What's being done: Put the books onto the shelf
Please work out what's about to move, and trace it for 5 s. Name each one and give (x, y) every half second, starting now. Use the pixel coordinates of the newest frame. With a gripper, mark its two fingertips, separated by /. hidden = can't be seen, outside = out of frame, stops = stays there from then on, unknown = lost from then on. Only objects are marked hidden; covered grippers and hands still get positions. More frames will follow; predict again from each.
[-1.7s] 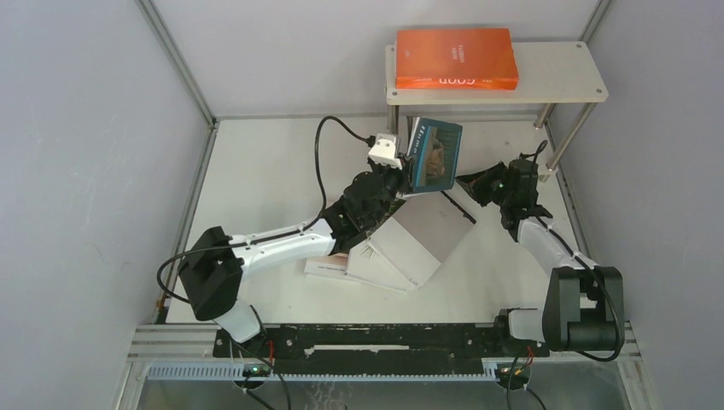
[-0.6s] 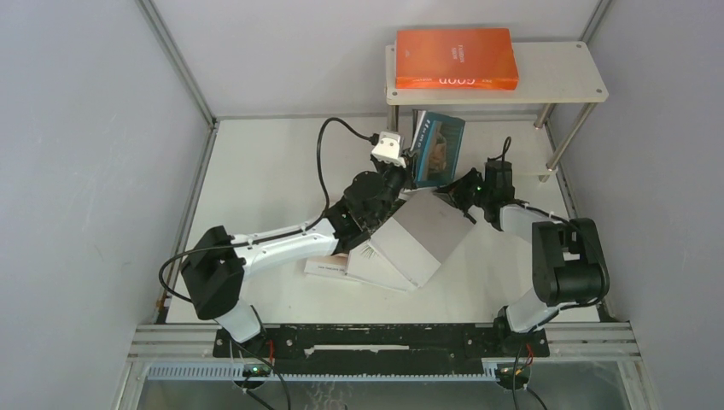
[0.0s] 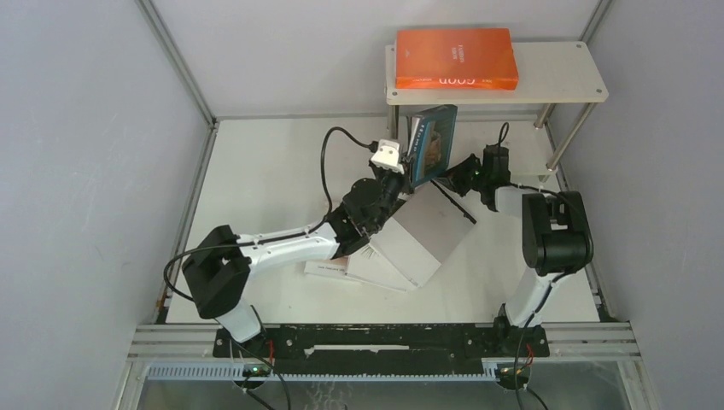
teal book: (431, 145) (429, 143) (427, 141) (425, 140) (425, 138) (424, 134) (423, 133) (411, 131) (405, 129) stops
robot's left gripper: (413, 153)/(414, 153) (416, 166)/(418, 166) (413, 174)/(416, 175) (412, 175)/(417, 176) (407, 170)/(418, 173) (405, 164)/(416, 166) (401, 163)/(412, 165) (396, 164)/(413, 168) (387, 161)/(405, 165) (388, 157)/(407, 162) (393, 153)/(412, 158)
robot's right gripper: (436, 175)/(436, 175) (433, 167)/(433, 167) (433, 165)/(433, 165) (444, 171)/(445, 173) (445, 163)/(446, 165) (445, 147)/(446, 149) (438, 141)/(439, 143) (425, 141)/(426, 143) (418, 137)/(419, 138) (417, 132)/(418, 134) (417, 125)/(418, 127)

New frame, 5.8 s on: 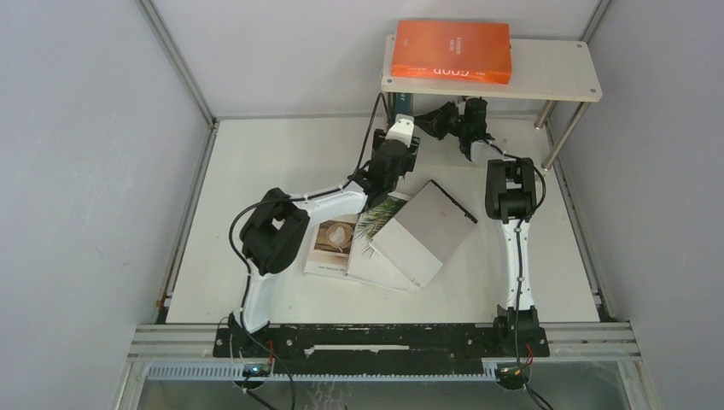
robot's left gripper: (386, 143)/(408, 148) (390, 147)/(414, 152) (394, 150)/(422, 156) (374, 178)/(405, 184) (352, 213)/(382, 217) stops
robot's right gripper: (414, 119)/(414, 121) (423, 125)/(424, 128) (434, 139)/(436, 147) (445, 168)/(452, 178) (446, 227)/(457, 239) (438, 257)/(449, 273) (436, 247)/(444, 265) (436, 256)/(448, 278) (433, 248)/(443, 270) (433, 241)/(438, 262) (439, 237)/(441, 249)

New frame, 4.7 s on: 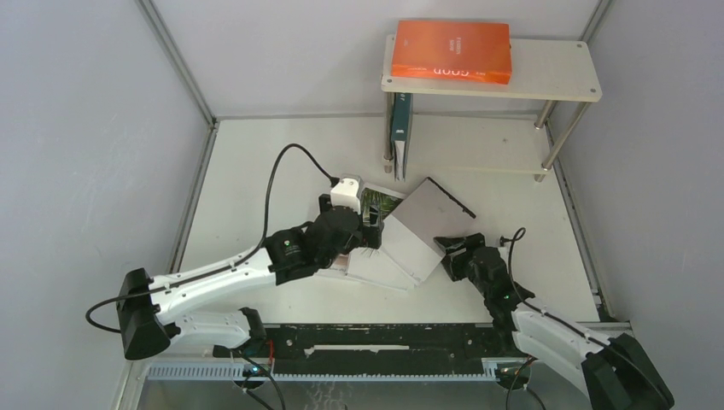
grey and white book: (423, 230) (423, 225) (423, 225) (424, 225) (425, 226) (427, 224) (429, 222) (431, 220) (431, 217) (430, 212) (428, 208)
robot's left gripper: (350, 216)/(381, 223) (350, 216)/(381, 222) (346, 212)/(377, 216) (352, 207)/(382, 207) (358, 206)/(386, 204) (361, 206)/(388, 204) (378, 215)/(402, 213) (378, 226)/(398, 221) (378, 232)/(394, 221) (383, 234)/(395, 221) (388, 230)/(398, 218)
robot's right gripper: (435, 239)/(439, 255) (441, 236)/(443, 247) (442, 237)/(444, 246) (446, 233)/(448, 241) (449, 236)/(450, 243) (453, 232)/(454, 238) (455, 234)/(455, 240) (458, 232)/(458, 239) (462, 229)/(461, 234) (456, 225)/(455, 230) (453, 223)/(452, 228)

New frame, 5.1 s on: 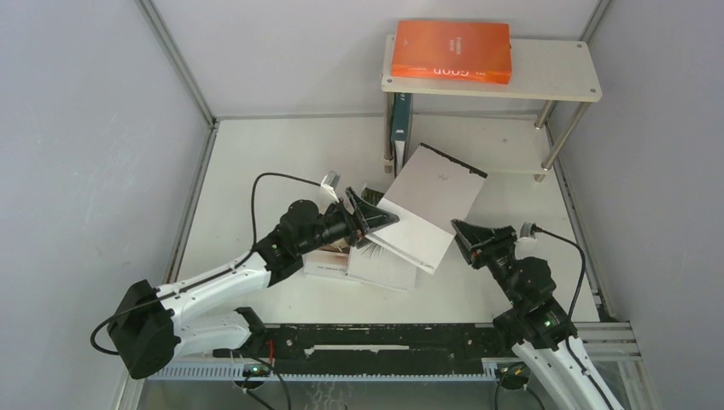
grey and white book: (428, 207) (425, 207) (422, 209) (426, 202) (429, 189) (432, 171) (431, 164) (428, 160) (425, 155) (422, 145) (421, 139)
robot's left gripper: (389, 229)/(398, 218) (391, 228)/(395, 223) (388, 229)/(392, 224) (387, 222)/(394, 218) (401, 218)/(410, 215) (409, 192)/(421, 190) (414, 173)/(428, 173) (423, 159)/(437, 160) (419, 162)/(432, 163) (414, 147)/(427, 148) (414, 143)/(427, 144)
robot's right gripper: (453, 222)/(452, 228) (453, 222)/(451, 227) (453, 223)/(451, 235) (457, 223)/(456, 237) (463, 226)/(464, 241) (472, 225)/(477, 242) (477, 225)/(484, 243) (478, 221)/(486, 239) (481, 200)/(484, 209) (470, 172)/(470, 172) (455, 159)/(455, 159)

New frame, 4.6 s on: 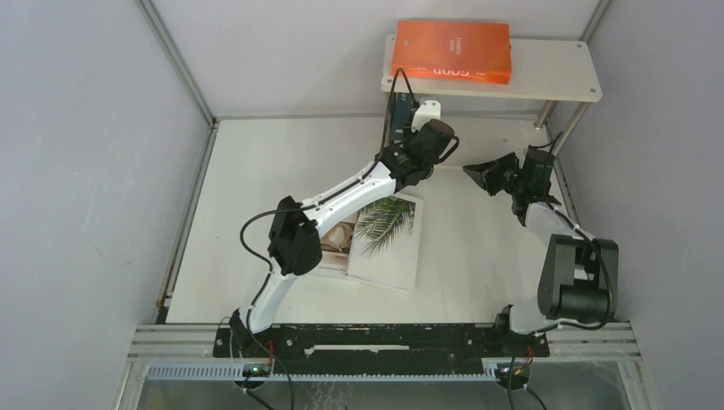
robot's left gripper: (415, 145)/(428, 146) (413, 141)/(426, 142) (408, 135)/(429, 135) (407, 135)/(429, 135) (406, 135)/(430, 136) (403, 136)/(428, 137) (385, 145)/(413, 145) (358, 170)/(388, 169) (335, 195)/(368, 191) (327, 215)/(358, 211) (328, 228)/(359, 224)
robot's right gripper: (465, 167)/(465, 167) (451, 154)/(451, 154) (442, 147)/(442, 147) (438, 145)/(438, 145) (431, 135)/(431, 135) (430, 124)/(430, 124) (427, 117)/(427, 117) (422, 116)/(422, 116) (423, 115)/(423, 115) (436, 130)/(438, 139) (438, 159)/(441, 168)

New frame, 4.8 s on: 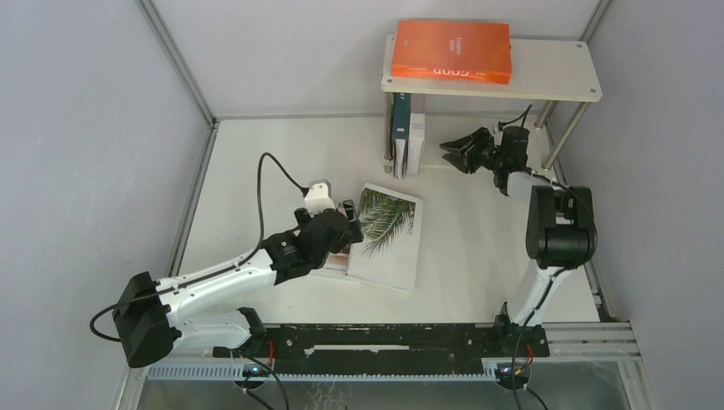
white palm leaf book: (386, 238) (386, 238) (386, 238) (386, 238) (380, 236) (379, 233) (379, 232) (375, 227) (377, 225) (383, 224) (390, 220)
robot's left gripper: (326, 226)/(357, 221) (333, 232)/(363, 227) (340, 234)/(367, 228) (348, 234)/(374, 228) (356, 234)/(380, 228) (361, 234)/(379, 229) (363, 231)/(373, 228) (360, 224)/(369, 222) (364, 222)/(374, 221) (372, 218)/(383, 216) (378, 216)/(389, 213)
robot's right gripper: (441, 145)/(443, 154) (423, 199)/(428, 206) (422, 219)/(426, 222) (423, 231)/(423, 231) (412, 231)/(412, 231) (410, 231)/(410, 231) (411, 231)/(411, 231) (419, 226)/(423, 230) (426, 226)/(436, 230) (415, 247)/(430, 244) (401, 260)/(424, 250)

